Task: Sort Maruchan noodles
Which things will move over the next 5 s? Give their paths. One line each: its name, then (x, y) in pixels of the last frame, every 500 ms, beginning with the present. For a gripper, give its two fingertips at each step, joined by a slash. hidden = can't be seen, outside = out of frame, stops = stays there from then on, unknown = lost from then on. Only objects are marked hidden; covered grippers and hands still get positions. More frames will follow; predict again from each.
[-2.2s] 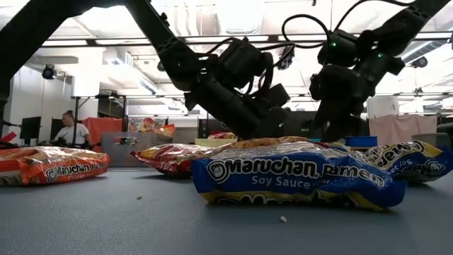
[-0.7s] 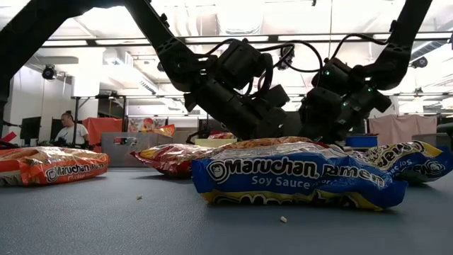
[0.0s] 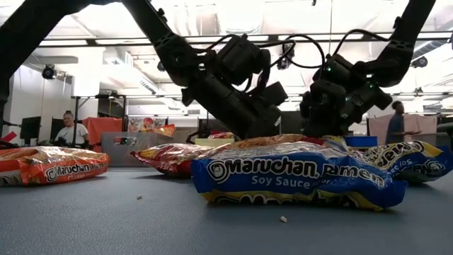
blue soy sauce ramen packet: (310, 149) (297, 120) (289, 115) (283, 114) (287, 129) (287, 134) (285, 137) hidden hidden hidden hidden
robot's left gripper: (292, 162)/(292, 162) (276, 90)/(276, 90) (239, 25)/(239, 25) (211, 7)/(211, 7) (209, 8)/(209, 8) (209, 8)/(209, 8) (209, 8)/(209, 8) (208, 10)/(208, 10) (208, 11)/(208, 11) (197, 67)/(197, 67) (180, 118)/(182, 112)
robot's right gripper: (298, 144)/(299, 150) (288, 107)/(289, 113) (284, 88)/(287, 90) (278, 102)/(282, 103) (277, 120)/(281, 120) (275, 123)/(280, 124) (275, 124)/(283, 124) (288, 113)/(296, 113) (297, 118)/(297, 118) (295, 104)/(295, 104) (303, 107)/(303, 107)

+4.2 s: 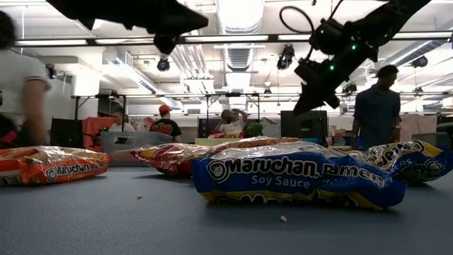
red roast beef ramen packet: (181, 159) (181, 159) (181, 159) (181, 159) (190, 158) (192, 156) (195, 155) (196, 159) (196, 159) (198, 156) (202, 152)
robot's left gripper: (206, 23)/(206, 23) (197, 90)/(197, 89) (181, 125)/(187, 112) (180, 148)/(194, 137) (187, 162)/(200, 154) (191, 154)/(194, 152) (207, 110)/(208, 109) (217, 60)/(218, 58) (176, 128)/(175, 126) (167, 167)/(167, 167) (169, 175)/(169, 175)
robot's right gripper: (293, 112)/(293, 112) (297, 101)/(297, 101) (308, 109)/(308, 109) (308, 108)/(308, 109) (305, 112)/(305, 112) (298, 116)/(299, 116) (297, 117)/(297, 117) (297, 116)/(297, 116) (268, 117)/(268, 117) (250, 132)/(253, 137) (218, 124)/(227, 145)

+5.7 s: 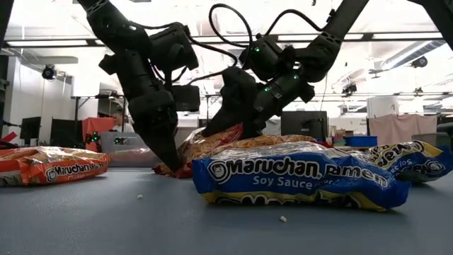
red roast beef ramen packet: (205, 152) (209, 142) (212, 136) (209, 135) (205, 137) (203, 137) (202, 136) (204, 130) (195, 140) (186, 150) (184, 152)
robot's left gripper: (176, 169)/(176, 169) (196, 86)/(195, 84) (204, 98)/(205, 91) (207, 113)/(205, 103) (206, 118)/(205, 109) (205, 117)/(204, 108) (205, 114)/(204, 112) (213, 89)/(213, 87) (226, 49)/(226, 47) (227, 58)/(227, 58) (191, 97)/(191, 96)
robot's right gripper: (207, 137)/(213, 150) (220, 122)/(221, 127) (224, 112)/(223, 113) (224, 111)/(223, 111) (224, 111)/(223, 112) (224, 110)/(223, 112) (227, 93)/(226, 97) (266, 56)/(262, 62) (283, 45)/(278, 52) (286, 52)/(281, 59) (282, 56)/(279, 64)

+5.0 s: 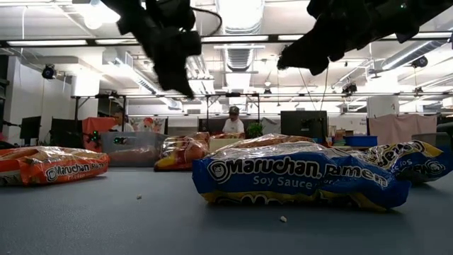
red roast beef ramen packet: (184, 152) (184, 152) (184, 152) (185, 152) (185, 152) (185, 151) (185, 148) (185, 144) (183, 142) (180, 140) (178, 139)
robot's left gripper: (191, 97)/(191, 96) (167, 136)/(169, 134) (167, 143)/(168, 143) (163, 152)/(164, 152) (159, 156)/(160, 156) (160, 156)/(161, 156) (166, 152)/(167, 152) (175, 134)/(176, 133) (179, 91)/(181, 87) (180, 106)/(183, 90) (172, 118)/(178, 106)
robot's right gripper: (282, 56)/(279, 64) (257, 82)/(259, 89) (231, 116)/(239, 125) (208, 133)/(224, 145) (198, 148)/(215, 159) (189, 146)/(206, 157) (189, 147)/(202, 156) (198, 145)/(204, 149) (201, 137)/(204, 139) (201, 136)/(204, 137) (201, 136)/(203, 135)

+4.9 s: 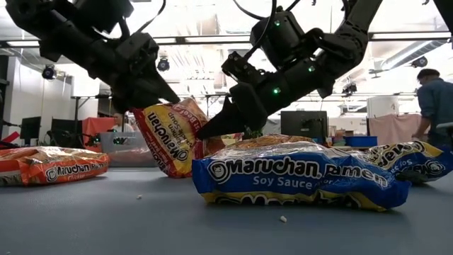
red roast beef ramen packet: (178, 138) (180, 140) (180, 140) (180, 140) (187, 122) (194, 99) (202, 76) (204, 70) (208, 73) (209, 98) (210, 120)
robot's left gripper: (172, 113)/(177, 101) (177, 134)/(184, 124) (182, 131)/(185, 127) (182, 131)/(184, 127) (188, 120)/(189, 117) (199, 94)/(199, 91) (204, 63)/(204, 60) (206, 55)/(205, 54) (206, 58)/(206, 58) (211, 87)/(211, 87) (211, 109)/(210, 109)
robot's right gripper: (201, 136)/(203, 135) (201, 136)/(203, 135) (200, 136)/(203, 135) (198, 127)/(203, 128) (217, 99)/(221, 104) (257, 75)/(256, 83) (273, 68)/(270, 77) (274, 70)/(271, 78) (272, 71)/(270, 79) stops

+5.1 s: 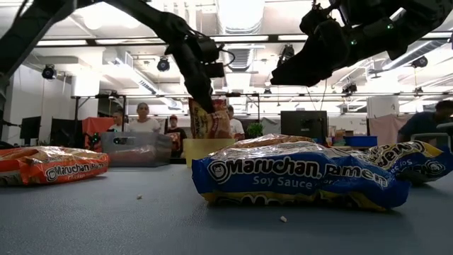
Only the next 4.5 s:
red roast beef ramen packet: (210, 123) (211, 132) (210, 136) (208, 138) stops
robot's left gripper: (213, 112)/(212, 112) (214, 122)/(213, 122) (215, 123)/(215, 124) (217, 117)/(217, 118) (224, 94)/(226, 93) (221, 67)/(223, 63) (213, 42)/(215, 38) (209, 27)/(210, 20) (204, 45)/(207, 38) (182, 65)/(185, 58)
robot's right gripper: (273, 75)/(271, 82) (273, 76)/(271, 82) (273, 74)/(271, 81) (273, 74)/(271, 82) (273, 74)/(271, 82) (272, 73)/(271, 81) (267, 63)/(267, 72) (262, 62)/(262, 66) (238, 80)/(238, 80) (235, 109)/(235, 109)

